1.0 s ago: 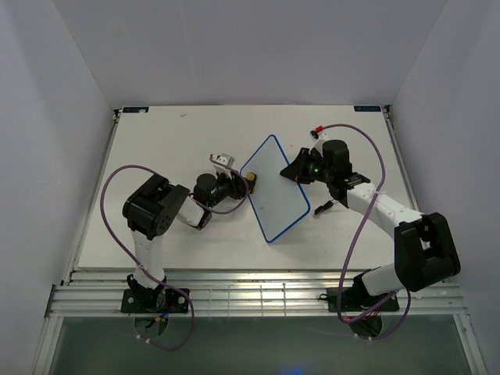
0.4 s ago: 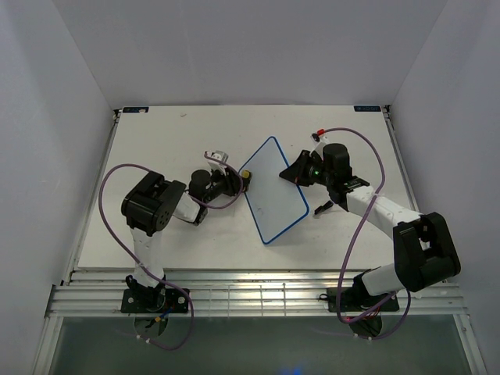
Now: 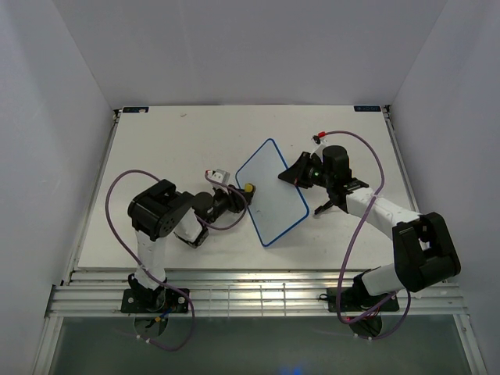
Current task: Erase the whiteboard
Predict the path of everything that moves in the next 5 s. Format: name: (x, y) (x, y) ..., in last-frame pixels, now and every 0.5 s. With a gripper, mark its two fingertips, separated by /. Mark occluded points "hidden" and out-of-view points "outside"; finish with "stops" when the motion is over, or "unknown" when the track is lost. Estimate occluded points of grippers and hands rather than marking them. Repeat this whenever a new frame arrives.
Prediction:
blue-framed whiteboard: (270, 192) (273, 190) (276, 189) (279, 188) (282, 187) (279, 192) (279, 193) (287, 189) (297, 182) (314, 177) (327, 170)
yellow eraser: (249, 191) (260, 198) (272, 207) (279, 208) (280, 207) (261, 207) (248, 208) (243, 210) stops
robot's left gripper: (248, 191)/(253, 194) (258, 199)/(264, 202) (271, 208)/(278, 211) (278, 214)/(284, 219) (277, 207)/(283, 211) (260, 208)/(266, 210) (242, 208)/(249, 208) (236, 208)/(244, 209) (232, 209)/(245, 210) (223, 209)/(247, 211) (217, 199)/(242, 202)
robot's right gripper: (279, 175)/(279, 175) (281, 172)/(282, 173) (283, 171)/(284, 172) (283, 173)/(285, 173) (289, 169)/(291, 170) (286, 175)/(287, 176) (282, 170)/(283, 170) (291, 169)/(292, 169) (302, 161)/(303, 161) (318, 158)/(319, 158) (327, 150)/(328, 150)

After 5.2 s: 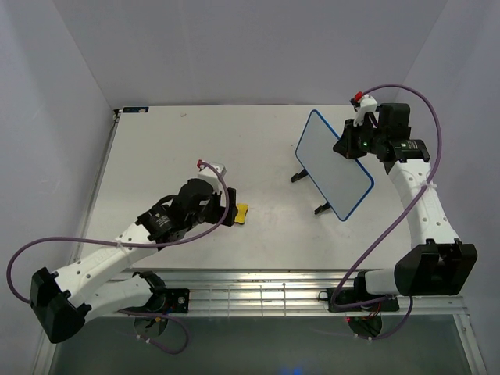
robot's left gripper: (212, 203)/(236, 210) (208, 213)/(232, 223) (208, 215)/(232, 225) (209, 216)/(233, 226) (209, 215)/(232, 225) (200, 213)/(225, 220) (184, 204)/(210, 205) (142, 170)/(170, 164) (113, 176)/(146, 171) (114, 179)/(147, 174) (131, 181)/(161, 178)
robot's right gripper: (335, 147)/(336, 147) (333, 151)/(334, 151) (335, 158)/(341, 156) (338, 162)/(352, 158) (335, 164)/(358, 158) (343, 162)/(366, 158) (351, 145)/(379, 142) (349, 175)/(379, 173) (352, 192)/(383, 191) stops

